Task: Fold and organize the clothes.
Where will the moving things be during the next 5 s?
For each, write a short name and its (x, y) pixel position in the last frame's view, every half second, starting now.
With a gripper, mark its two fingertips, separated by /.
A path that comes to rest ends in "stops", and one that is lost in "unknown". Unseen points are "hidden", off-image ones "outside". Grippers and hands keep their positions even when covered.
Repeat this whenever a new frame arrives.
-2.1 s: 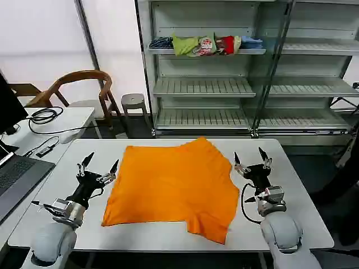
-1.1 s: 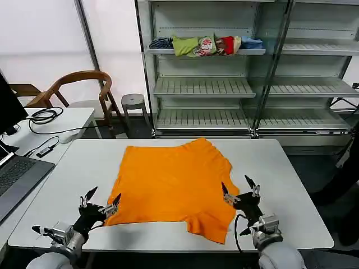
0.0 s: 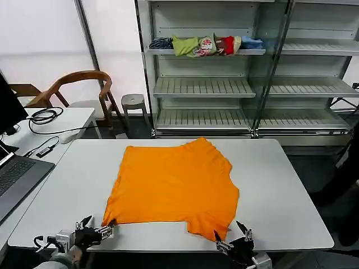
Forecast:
orange T-shirt: (174, 188) (173, 188) (173, 188) (173, 187) (174, 182) (176, 174) stops
robot's left gripper: (94, 214)/(114, 217) (102, 217)/(102, 217) (107, 219)/(107, 220) (110, 217)/(110, 217) (110, 196)/(110, 196) (112, 180)/(113, 180) (117, 175)/(117, 175) (119, 174)/(123, 175) (111, 174)/(128, 175) (102, 169)/(119, 171) (108, 176)/(125, 179)
robot's right gripper: (213, 232)/(231, 223) (221, 230)/(221, 230) (219, 232)/(219, 232) (219, 225)/(219, 225) (222, 203)/(222, 203) (219, 185)/(219, 185) (216, 178)/(216, 178) (213, 174)/(213, 174) (208, 175)/(224, 170) (214, 175)/(231, 170) (218, 186)/(236, 181)

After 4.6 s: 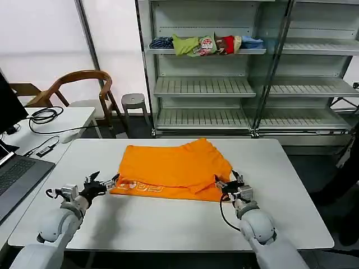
orange T-shirt: (176, 172) (176, 172) (176, 172) (176, 172) (176, 173) (175, 175) (175, 179) (176, 188) (176, 197) (175, 202) (174, 205)
robot's left gripper: (101, 169)/(118, 171) (108, 178)/(125, 180) (106, 181)/(124, 183) (114, 184)/(114, 184) (116, 187)/(116, 187) (115, 188)/(115, 188) (115, 197)/(116, 197) (114, 210)/(114, 210) (113, 217)/(113, 217) (102, 225)/(116, 229) (98, 216)/(118, 222)
robot's right gripper: (215, 176)/(232, 171) (219, 189)/(236, 184) (219, 193)/(237, 189) (227, 194)/(227, 194) (227, 194)/(227, 194) (228, 194)/(228, 194) (230, 204)/(230, 204) (235, 217)/(235, 217) (237, 224)/(237, 224) (230, 231)/(245, 225) (231, 228)/(251, 221)

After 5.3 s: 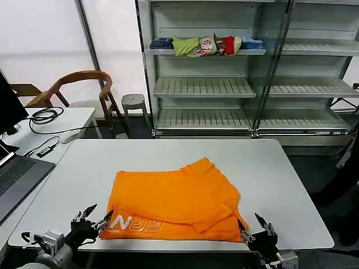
robot's left gripper: (95, 201)/(115, 208) (102, 183)/(121, 188) (106, 171)/(124, 175) (111, 166)/(127, 169) (111, 166)/(126, 168) (110, 168)/(125, 170) (119, 171)/(119, 171) (122, 172)/(122, 172) (120, 167)/(120, 167) (118, 170)/(118, 170) (116, 177)/(116, 177)
robot's right gripper: (235, 212)/(256, 206) (226, 179)/(245, 175) (208, 160)/(225, 157) (202, 154)/(218, 151) (199, 157)/(214, 154) (197, 158)/(212, 156) (204, 159)/(204, 159) (202, 160)/(202, 160) (205, 154)/(205, 154) (208, 157)/(208, 157) (212, 166)/(212, 166)

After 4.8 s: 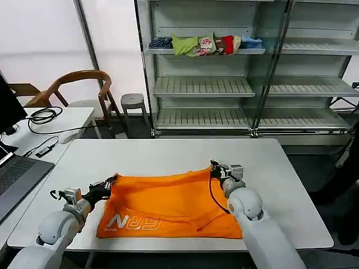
orange T-shirt: (171, 206) (171, 208) (171, 211) stops
robot's left gripper: (116, 174)/(117, 174) (115, 182)/(116, 182) (116, 187)/(116, 187) (114, 190)/(115, 190) (114, 193)/(115, 193) (115, 198)/(115, 198) (104, 193)/(122, 198) (100, 195)/(119, 197) (96, 200)/(115, 199) (107, 206)/(108, 206) (112, 210)/(113, 210)
robot's right gripper: (210, 162)/(210, 162) (212, 172)/(212, 172) (214, 178)/(214, 178) (215, 180)/(215, 180) (216, 183)/(216, 183) (217, 191)/(217, 191) (211, 196)/(230, 191) (222, 192)/(241, 187) (226, 194)/(246, 189) stops

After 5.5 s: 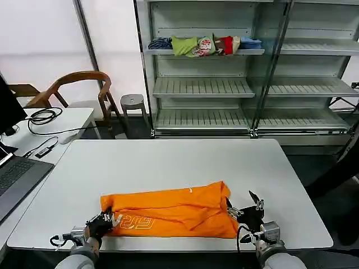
orange T-shirt: (168, 212) (140, 209) (121, 206) (136, 205) (144, 205) (148, 206) stops
robot's left gripper: (109, 206)/(109, 206) (81, 193)/(82, 193) (63, 183)/(64, 183) (102, 178)/(103, 178) (138, 184)/(139, 184) (153, 182)/(153, 182) (148, 181)/(168, 183) (154, 172)/(174, 174) (114, 179)/(134, 180) (109, 193)/(128, 193) (111, 197)/(130, 196)
robot's right gripper: (225, 195)/(245, 190) (224, 191)/(244, 186) (224, 188)/(244, 183) (235, 187)/(255, 181) (241, 184)/(262, 179) (242, 182)/(263, 178) (241, 182)/(262, 177) (238, 180)/(259, 175) (234, 175)/(255, 170) (233, 177)/(254, 171) (230, 177)/(251, 172)

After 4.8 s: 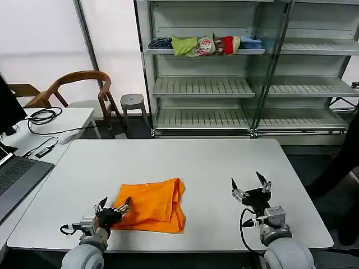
orange T-shirt: (149, 207) (149, 207) (149, 206) (138, 204) (113, 200) (66, 194) (75, 191) (125, 204) (148, 202) (164, 206) (165, 206)
robot's left gripper: (110, 195)/(129, 194) (122, 199)/(122, 199) (126, 200)/(126, 200) (123, 196)/(124, 196) (88, 185)/(89, 185) (45, 170)/(45, 170) (77, 171)/(78, 171) (146, 189)/(146, 189) (156, 177)/(177, 185) (170, 168)/(191, 175) (119, 154)/(140, 159)
robot's right gripper: (231, 177)/(252, 171) (229, 177)/(250, 171) (227, 177)/(248, 171) (226, 178)/(247, 171) (222, 174)/(242, 168) (221, 172)/(241, 166) (230, 175)/(251, 169) (241, 177)/(263, 171) (242, 174)/(263, 168) (238, 171)/(260, 165) (229, 163)/(250, 157)

